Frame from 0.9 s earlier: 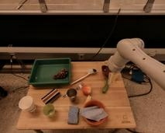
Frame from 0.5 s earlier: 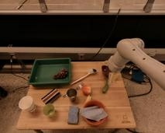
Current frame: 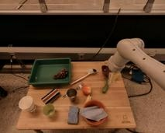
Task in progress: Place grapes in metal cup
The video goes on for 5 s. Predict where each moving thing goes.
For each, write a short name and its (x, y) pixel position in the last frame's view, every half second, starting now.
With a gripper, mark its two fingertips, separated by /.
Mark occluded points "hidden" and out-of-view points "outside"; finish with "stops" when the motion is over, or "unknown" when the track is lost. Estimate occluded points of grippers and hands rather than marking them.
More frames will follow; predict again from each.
robot's right gripper: (108, 85)/(102, 68) (108, 85)/(102, 68) (108, 85)/(102, 68) (108, 85)/(101, 68) (100, 79)/(94, 64) (89, 73)/(81, 60) (78, 73)/(70, 61) (72, 74)/(64, 62) (66, 75)/(59, 62) (63, 77)/(55, 65) (64, 80)/(56, 69)

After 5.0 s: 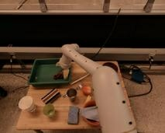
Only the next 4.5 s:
bunch of dark red grapes: (61, 74) (61, 75) (61, 74) (58, 70) (62, 69) (66, 73) (70, 83) (72, 87) (71, 91) (70, 98)
robot's right gripper: (64, 80)/(56, 69) (63, 78)/(59, 73) (61, 74)/(61, 73) (58, 70)/(57, 69) (61, 66)/(60, 65) (67, 72)/(66, 71) (70, 82)/(69, 81) (72, 86)/(71, 85) (77, 93)/(67, 84) (80, 96)/(65, 84)

